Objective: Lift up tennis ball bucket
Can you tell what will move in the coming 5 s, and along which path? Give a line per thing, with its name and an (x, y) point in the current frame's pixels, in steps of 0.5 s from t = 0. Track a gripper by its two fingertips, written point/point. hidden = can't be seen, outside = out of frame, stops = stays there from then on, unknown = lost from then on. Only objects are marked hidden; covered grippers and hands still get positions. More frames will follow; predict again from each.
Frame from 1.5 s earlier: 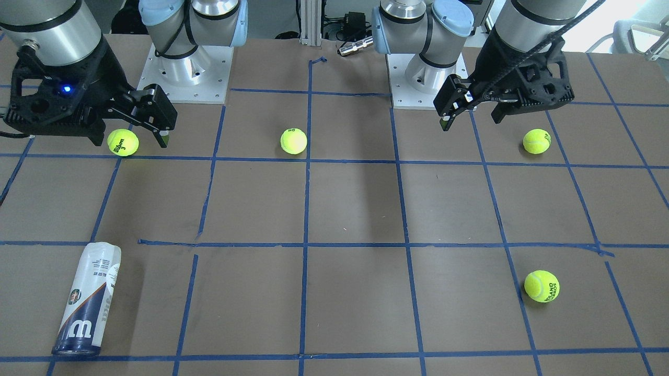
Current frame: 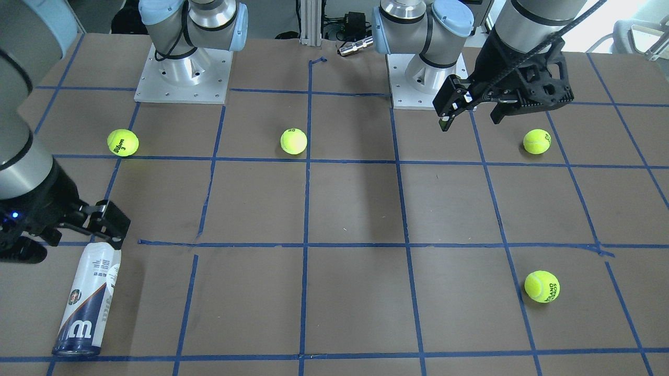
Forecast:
white and blue tennis ball can: (89, 299) (89, 299) (89, 299) (89, 299) (89, 299) (88, 299) (86, 301) (103, 302) (155, 297) (218, 280) (281, 263)
robot's left gripper: (491, 120)/(444, 127) (491, 120)/(444, 127) (487, 121)/(441, 127) (497, 123)/(451, 131) (522, 127)/(479, 138) (547, 132)/(503, 143) (569, 126)/(522, 140) (562, 129)/(516, 142) (553, 131)/(509, 143) stops
robot's right gripper: (104, 268)/(49, 264) (99, 309)/(48, 307) (106, 313)/(59, 313) (110, 306)/(65, 307) (118, 300)/(75, 301) (118, 301)/(77, 302) (112, 302)/(81, 303) (107, 304)/(79, 306) (182, 296)/(153, 304) (260, 274)/(236, 289) (295, 256)/(282, 278)

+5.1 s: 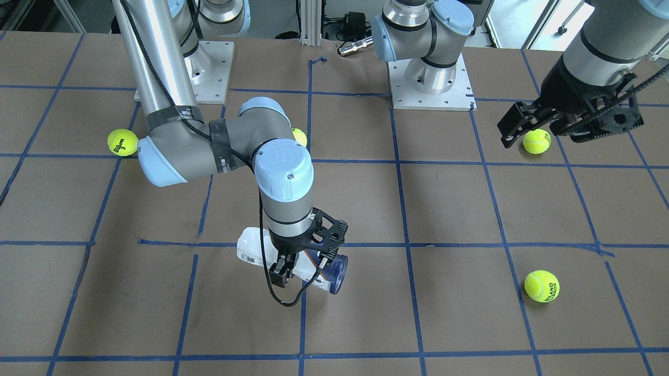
white and blue tennis ball can: (292, 260) (316, 250) (338, 241) (342, 244) (346, 247) stops
robot's left gripper: (550, 132)/(506, 144) (550, 136)/(505, 147) (546, 138)/(502, 149) (547, 139)/(503, 150) (546, 142)/(502, 153) (522, 160)/(481, 166) (496, 183)/(458, 185) (455, 204)/(423, 202) (431, 229)/(404, 226) (418, 243)/(392, 237) (402, 248)/(378, 238)
robot's right gripper: (301, 253)/(289, 275) (331, 238)/(327, 259) (341, 236)/(340, 257) (345, 231)/(344, 261) (346, 228)/(343, 263) (319, 229)/(303, 267) (273, 245)/(235, 279) (213, 237)/(158, 263) (197, 183)/(140, 197) (184, 147)/(127, 156) (183, 150)/(126, 158)

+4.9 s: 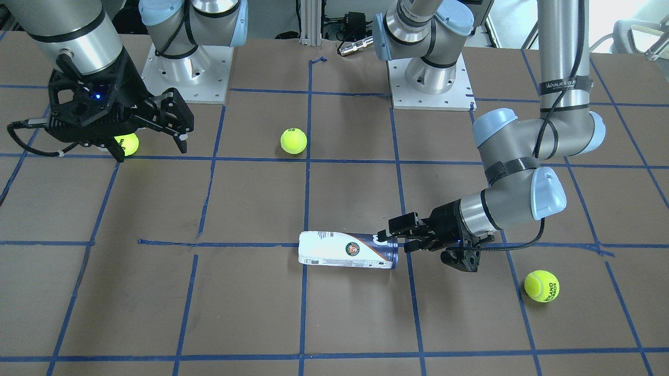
white and blue tennis ball can: (348, 250) (348, 250) (349, 250) (362, 258) (376, 266) (387, 276) (394, 290) (392, 294) (381, 287) stops
robot's left gripper: (404, 248)/(379, 238) (391, 250)/(367, 239) (387, 253)/(364, 242) (377, 257)/(371, 255) (373, 267)/(373, 267) (396, 269)/(396, 269) (394, 281)/(394, 281) (380, 288)/(380, 288) (365, 281)/(365, 281) (370, 278)/(348, 277) (389, 260)/(338, 258)
robot's right gripper: (183, 150)/(126, 158) (171, 147)/(113, 150) stops

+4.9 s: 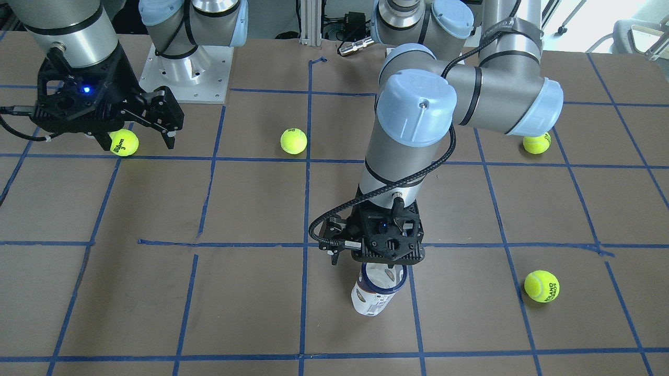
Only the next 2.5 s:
robot's left gripper: (387, 264)/(336, 261) (435, 222)/(379, 219) (492, 188)/(438, 184) (502, 168)/(451, 165) (500, 152)/(449, 148) (494, 148)/(445, 144)

